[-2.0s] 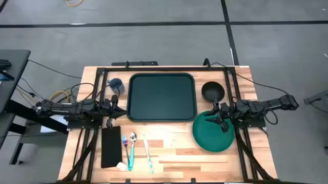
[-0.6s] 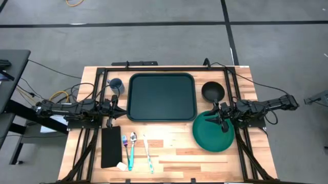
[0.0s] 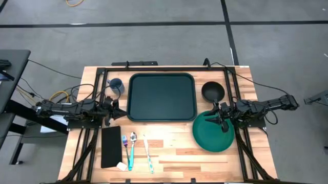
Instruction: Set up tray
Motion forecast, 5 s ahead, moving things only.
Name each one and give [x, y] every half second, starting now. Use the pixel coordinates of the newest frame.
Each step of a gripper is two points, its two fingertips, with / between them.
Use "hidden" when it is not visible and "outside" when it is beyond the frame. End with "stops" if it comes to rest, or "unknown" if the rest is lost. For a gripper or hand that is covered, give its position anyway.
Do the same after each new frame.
blue-grey mug: [116, 86] [116, 86] [116, 86] [116, 86] hidden hidden hidden hidden hidden [153, 79] [173, 83]
robot's left gripper: [129, 113]/[129, 113] [128, 103]/[128, 103] [124, 93]/[124, 93] [122, 89]/[122, 89] [117, 88]/[118, 90] [117, 85]/[120, 89] [117, 89]/[119, 93] [118, 90]/[118, 90] [131, 81]/[131, 81] [159, 78]/[159, 78] [180, 81]/[180, 81]

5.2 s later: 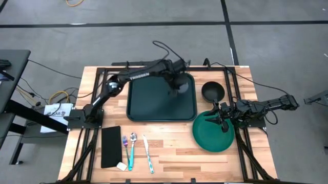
blue-grey mug: [181, 85] [180, 83] [178, 82] [175, 84] [173, 87] [171, 90] [170, 96] [172, 99] [174, 101] [176, 101] [178, 98]
robot's left gripper: [179, 89]/[179, 89] [178, 86]/[178, 86] [175, 84]/[175, 84] [170, 88]/[170, 88] [168, 89]/[168, 89] [166, 90]/[166, 90] [164, 98]/[164, 98] [167, 102]/[167, 102] [172, 104]/[172, 104] [171, 104]/[171, 104] [171, 98]/[171, 99]
robot's right gripper: [205, 120]/[204, 116] [205, 120]/[204, 116] [205, 120]/[204, 116] [205, 116]/[204, 112] [208, 104]/[206, 102] [195, 90]/[197, 88] [183, 87]/[184, 84] [179, 87]/[180, 84] [179, 87]/[180, 83] [179, 85]/[180, 84] [181, 83]/[181, 82]

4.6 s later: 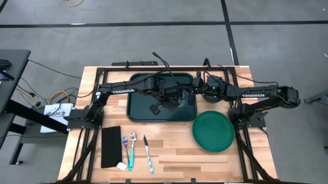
blue-grey mug: [176, 101] [178, 97] [179, 86] [180, 77] [183, 75] [186, 80] [187, 82] [186, 81] [184, 81] stops
robot's left gripper: [171, 103]/[171, 103] [171, 95]/[170, 96] [167, 80]/[167, 84] [163, 68]/[166, 73] [165, 65]/[168, 70] stops
robot's right gripper: [179, 85]/[180, 84] [181, 81]/[181, 81] [187, 74]/[187, 74] [191, 69]/[191, 69] [194, 73]/[194, 73] [197, 81]/[197, 81] [198, 81]/[198, 81] [196, 81]/[197, 81] [193, 79]/[194, 79] [192, 80]/[193, 80] [193, 76]/[195, 76]

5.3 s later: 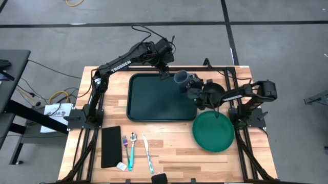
robot's left gripper: [167, 65]/[169, 70] [167, 66]/[168, 70] [167, 66]/[168, 70] [167, 65]/[169, 70] [167, 65]/[168, 70] [167, 65]/[168, 70] [167, 65]/[168, 70] [167, 65]/[168, 70] [167, 65]/[168, 70] [169, 69]/[170, 73] [166, 73]/[167, 77]
robot's right gripper: [192, 74]/[195, 74] [190, 81]/[190, 81] [190, 82]/[191, 82] [192, 80]/[193, 80] [191, 80]/[193, 80] [189, 81]/[192, 81] [186, 83]/[191, 82] [186, 84]/[190, 83] [183, 91]/[186, 89] [166, 100]/[170, 97] [198, 99]/[199, 98]

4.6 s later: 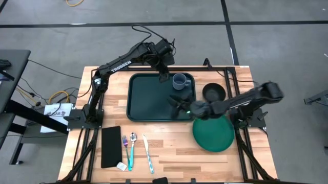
green plate: [213, 131] [213, 131] [213, 131] [213, 131] [213, 131] [213, 131] [213, 131] [213, 131] [213, 131] [210, 130] [203, 128]
robot's left gripper: [168, 70]/[169, 74] [166, 73]/[167, 77] [167, 90]/[167, 94] [159, 101]/[160, 105] [140, 108]/[142, 113] [136, 111]/[137, 116] stops
robot's right gripper: [167, 99]/[170, 96] [205, 101]/[207, 100] [215, 116]/[217, 115] [222, 122]/[224, 119] [212, 137]/[214, 134] [214, 153]/[215, 149] [219, 154]/[219, 150] [218, 154]/[218, 150] [217, 153]/[217, 151] [211, 152]/[211, 152] [201, 148]/[201, 148]

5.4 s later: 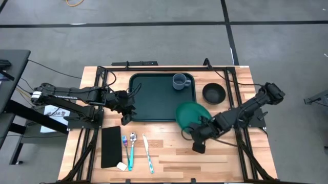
green plate: [194, 119] [184, 108] [181, 105] [178, 103] [175, 101] stops
robot's left gripper: [136, 109]/[137, 114] [136, 108]/[137, 113] [136, 107]/[137, 112] [136, 106]/[138, 110] [136, 106]/[138, 110] [136, 105]/[138, 110] [136, 105]/[138, 109] [142, 103]/[144, 108] stops
robot's right gripper: [193, 137]/[193, 137] [187, 127]/[187, 127] [183, 125]/[183, 125] [178, 119]/[178, 119] [178, 119]/[178, 117] [173, 110]/[173, 108] [197, 93]/[198, 92] [205, 100]/[207, 98] [207, 101]/[209, 100] [205, 102]/[206, 100] [205, 100]/[206, 100]

